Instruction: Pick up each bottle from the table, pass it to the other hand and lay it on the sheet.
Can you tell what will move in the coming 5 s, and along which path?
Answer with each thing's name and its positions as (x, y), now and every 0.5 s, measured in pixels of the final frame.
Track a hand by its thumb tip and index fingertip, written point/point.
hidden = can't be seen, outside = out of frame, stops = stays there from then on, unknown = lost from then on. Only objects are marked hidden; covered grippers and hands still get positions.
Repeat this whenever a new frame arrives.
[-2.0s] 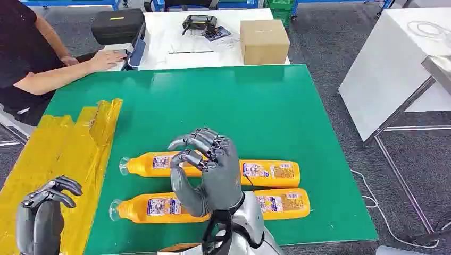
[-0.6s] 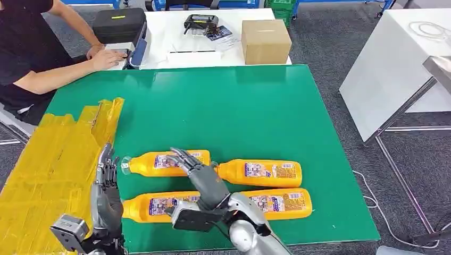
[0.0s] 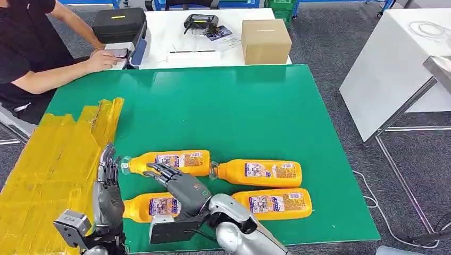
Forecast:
orange detergent bottle: (165, 208) (165, 208) (164, 206) (165, 205) (166, 203) (166, 200) (164, 195) (162, 190) (161, 188) (146, 181) (135, 178)
left robot hand: (103, 191)/(111, 144) (105, 188)/(113, 141) (101, 189)/(111, 142) (75, 192)/(85, 150) (49, 196)/(60, 157) (28, 199)/(39, 163) (26, 200)/(39, 164) (23, 200)/(39, 165) (22, 200)/(39, 166) (65, 204)/(79, 173) (108, 209)/(106, 178)
right robot hand: (155, 220)/(144, 173) (152, 225)/(143, 191) (163, 232)/(156, 200) (165, 228)/(158, 196) (167, 223)/(160, 192) (168, 219)/(163, 188) (171, 218)/(166, 183) (173, 217)/(170, 179) (174, 217)/(171, 177) (161, 214)/(160, 169) (151, 213)/(152, 163)
human hand on the left: (110, 52)/(123, 59) (110, 53)/(124, 60) (107, 49)/(114, 59) (108, 49)/(115, 59) (108, 49)/(116, 59) (108, 48)/(116, 58) (104, 46)/(112, 54) (100, 43)/(107, 50) stops

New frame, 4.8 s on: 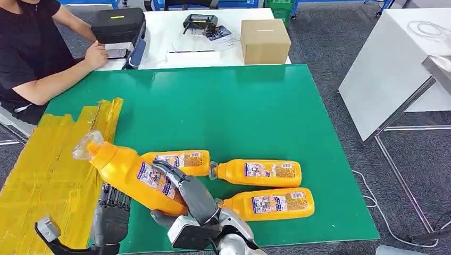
orange detergent bottle: (135, 178) (134, 178) (128, 185) (125, 191) (121, 203) (122, 215) (124, 216) (121, 219) (121, 212) (82, 191) (73, 197)
left robot hand: (99, 207)/(106, 178) (121, 212)/(106, 180) (124, 213)/(105, 183) (122, 215)/(103, 186) (121, 216)/(106, 183) (126, 216)/(113, 178) (129, 216)/(117, 181) (125, 220)/(114, 190) (127, 213)/(114, 184) (104, 188)/(77, 164) (96, 199)/(83, 172)
right robot hand: (151, 213)/(152, 163) (150, 213)/(151, 163) (149, 219)/(146, 170) (146, 225)/(141, 176) (145, 234)/(135, 189) (148, 243)/(132, 200) (148, 244)/(134, 201) (145, 245)/(128, 202) (150, 237)/(140, 184) (163, 215)/(170, 159) (165, 209)/(172, 153)

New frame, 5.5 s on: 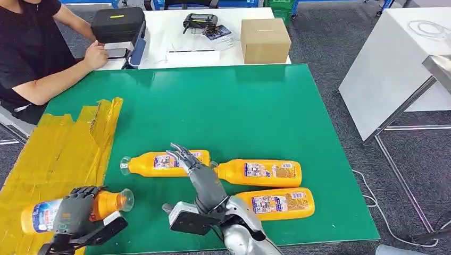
left robot hand: (94, 220)/(103, 188) (89, 223)/(101, 189) (87, 223)/(98, 188) (89, 218)/(93, 183) (91, 213)/(88, 179) (87, 203)/(82, 165) (87, 192)/(84, 152) (96, 187)/(95, 146) (101, 187)/(101, 145) (106, 186)/(107, 145) (104, 189)/(106, 147)
right robot hand: (163, 207)/(167, 151) (162, 197)/(161, 148) (160, 189)/(157, 147) (157, 187)/(157, 148) (154, 185)/(157, 148) (166, 181)/(172, 149) (177, 179)/(184, 151) (178, 181)/(186, 154) (180, 183)/(188, 156) (181, 185)/(190, 158) (182, 185)/(192, 159)
human hand on the left: (97, 41)/(105, 47) (97, 41)/(105, 48) (98, 42)/(106, 48) (98, 42)/(106, 48) (98, 42)/(106, 48) (99, 42)/(106, 48) (99, 43)/(107, 48) (100, 43)/(107, 49) (100, 45)/(108, 50) (100, 46)/(108, 51) (91, 63)/(99, 69)

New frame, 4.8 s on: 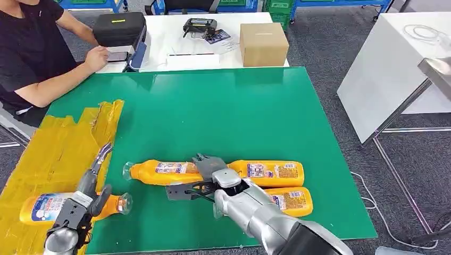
orange detergent bottle: (73, 208) (71, 208) (73, 208) (60, 158) (43, 95) (47, 47) (101, 55) stops
orange detergent bottle: (171, 173) (169, 168) (153, 146) (137, 152) (122, 166) (109, 180) (107, 190) (108, 193) (91, 190) (66, 190) (70, 203)
left robot hand: (109, 186)/(111, 144) (96, 193)/(98, 152) (84, 198)/(95, 158) (97, 198)/(99, 154) (116, 198)/(104, 147) (133, 198)/(108, 142) (137, 201)/(109, 153) (139, 202)/(110, 167) (117, 200)/(98, 165) (83, 201)/(80, 168) (85, 212)/(88, 182)
right robot hand: (182, 186)/(192, 159) (181, 183)/(193, 159) (180, 175)/(185, 140) (172, 183)/(173, 143) (162, 195)/(160, 151) (153, 206)/(148, 160) (150, 211)/(144, 165) (151, 211)/(145, 165) (161, 201)/(161, 151) (185, 182)/(190, 129) (208, 173)/(204, 120)
human hand on the left: (101, 46)/(109, 51) (77, 87)/(84, 94) (49, 172)/(32, 199) (45, 153)/(35, 178) (47, 106)/(54, 122) (60, 68)/(80, 78) (89, 58)/(102, 68) (84, 45)/(94, 50) (99, 49)/(109, 54) (104, 45)/(114, 54) (99, 48)/(111, 52)

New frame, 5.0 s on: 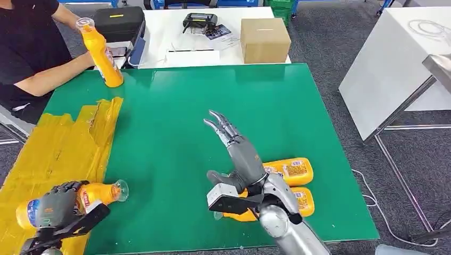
orange detergent bottle: (70, 203) (78, 195) (78, 195) (78, 195) (78, 195) (78, 195) (78, 195) (72, 190) (55, 187) (2, 189) hidden
orange detergent bottle: (268, 175) (268, 175) (268, 175) (268, 175) (268, 175) (268, 175) (268, 175) (266, 170) (264, 167) stops
left robot hand: (85, 212)/(88, 182) (88, 207)/(89, 172) (88, 204)/(86, 172) (62, 202)/(54, 167) (28, 204)/(14, 159) (23, 200)/(11, 152) (25, 195)/(16, 145) (27, 193)/(20, 144) stops
right robot hand: (208, 173)/(204, 120) (211, 185)/(210, 131) (229, 193)/(224, 142) (260, 215)/(251, 165) (285, 242)/(274, 192) (296, 238)/(289, 192) (303, 227)/(301, 185) (298, 218)/(298, 179) (293, 211)/(294, 175) (288, 214)/(286, 178) (286, 217)/(283, 180)
human hand on the left: (99, 48)/(111, 52) (103, 48)/(114, 53) (103, 48)/(114, 53) (94, 50)/(105, 56) (81, 55)/(92, 62) (57, 105)/(68, 105) (31, 166)/(42, 156) (42, 168)/(29, 178) (51, 170)/(18, 196) outside outside

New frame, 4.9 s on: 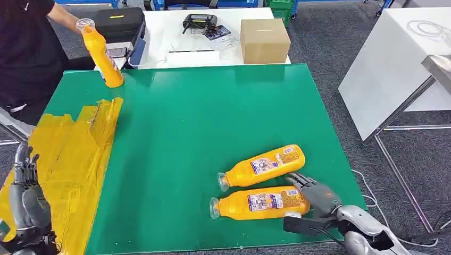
orange detergent bottle: (101, 55) (100, 55) (104, 54) (113, 54) stops
orange detergent bottle: hidden (36, 54) (83, 56) (92, 54) stops
orange detergent bottle: (261, 204) (257, 209) (252, 210) (252, 210) (253, 211) (262, 209) (268, 207) (236, 186) (206, 155) (188, 139) (145, 153)
left robot hand: (30, 191)/(23, 144) (29, 191)/(23, 145) (29, 191)/(25, 144) (27, 196)/(24, 148) (24, 194)/(21, 145) (23, 191)/(21, 143) (22, 189)/(20, 144) (42, 182)/(42, 143) (84, 181)/(68, 142) (113, 183)/(87, 143) (126, 189)/(100, 147)
right robot hand: (287, 215)/(285, 178) (283, 225)/(278, 186) (271, 224)/(261, 182) (260, 215)/(257, 171) (266, 223)/(254, 183) (278, 223)/(268, 187) (286, 220)/(282, 188) (255, 206)/(251, 172) (220, 192)/(226, 150) (198, 185)/(211, 143) (166, 197)/(171, 152)
human hand on the left: outside (48, 73)/(66, 87) (84, 70)/(99, 85) (93, 69)/(108, 85) (49, 68)/(52, 54) (54, 88)/(56, 93) (51, 99)/(52, 106) (77, 54)/(82, 59) (95, 53)/(105, 56) stops

